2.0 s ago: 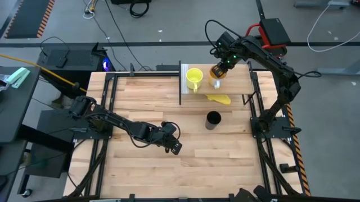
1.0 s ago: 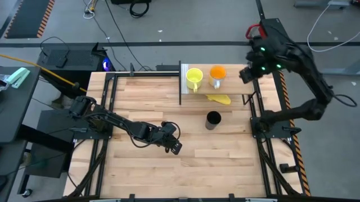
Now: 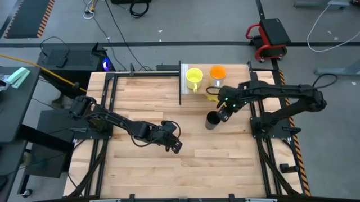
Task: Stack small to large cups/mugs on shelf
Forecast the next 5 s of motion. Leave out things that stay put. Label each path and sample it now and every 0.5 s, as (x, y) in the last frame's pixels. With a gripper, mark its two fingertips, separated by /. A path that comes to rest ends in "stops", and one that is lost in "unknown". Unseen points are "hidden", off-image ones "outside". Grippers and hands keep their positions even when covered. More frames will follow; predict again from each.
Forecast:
tall black cup: (213, 121) (213, 121) (213, 121) (213, 121) (215, 118) (220, 110) (225, 102) (229, 93) (239, 81) (243, 76) (241, 76)
robot's right gripper: (222, 114)/(224, 112) (217, 115)/(219, 113) (217, 114)/(219, 112) (216, 115)/(218, 113) (218, 115)/(219, 114) (228, 115)/(228, 115) (237, 101)/(237, 101) (238, 87)/(239, 87) (248, 77)/(249, 77) (252, 71)/(252, 71) (249, 73)/(249, 73)

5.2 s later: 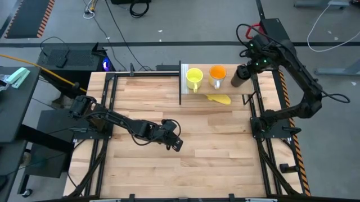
robot's left gripper: (179, 138)/(180, 138) (179, 138)/(180, 139) (179, 138)/(180, 139) (179, 138)/(180, 139) (179, 138)/(180, 139) (179, 136)/(180, 137) (179, 136)/(180, 136) (183, 138)/(184, 138) (187, 121)/(188, 122) (161, 97)/(162, 98) (134, 83)/(134, 84)
robot's right gripper: (249, 72)/(249, 72) (248, 72)/(248, 72) (248, 72)/(249, 72) (246, 71)/(249, 70) (251, 70)/(255, 69) (274, 85)/(277, 84) (289, 100)/(290, 100) (285, 109)/(285, 107) (301, 126)/(299, 121) (316, 117)/(314, 112) (321, 114)/(318, 109)

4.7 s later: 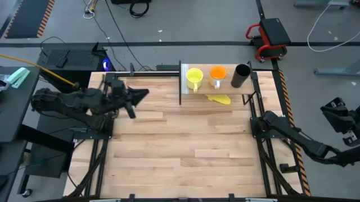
robot's left gripper: (151, 90)/(151, 91) (135, 88)/(135, 88) (131, 101)/(131, 102) (128, 101)/(128, 101) (120, 100)/(119, 101) (121, 101)/(120, 101) (119, 101)/(118, 102) (110, 99)/(109, 100) (113, 107)/(113, 107) (117, 110)/(116, 111) (119, 111)/(118, 112)
robot's right gripper: (322, 112)/(319, 107) (320, 117)/(318, 112) (339, 116)/(335, 110) (340, 121)/(334, 116) outside (356, 106)/(348, 101) (347, 117)/(340, 113) (328, 116)/(322, 112) (307, 113)/(301, 109) (282, 115)/(276, 112) (274, 117)/(268, 114)

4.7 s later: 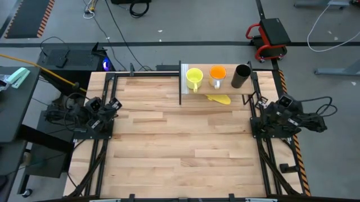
robot's left gripper: (117, 110)/(116, 111) (124, 113)/(123, 114) (127, 114)/(127, 115) (139, 119)/(139, 120) (140, 120)/(140, 121) (140, 121)/(140, 122) (141, 130)/(141, 130) stops
robot's right gripper: (280, 115)/(275, 112) (270, 121)/(264, 118) (241, 117)/(238, 114) (226, 114)/(225, 110) (224, 116)/(224, 112) (227, 124)/(225, 120) (230, 136)/(228, 132) stops

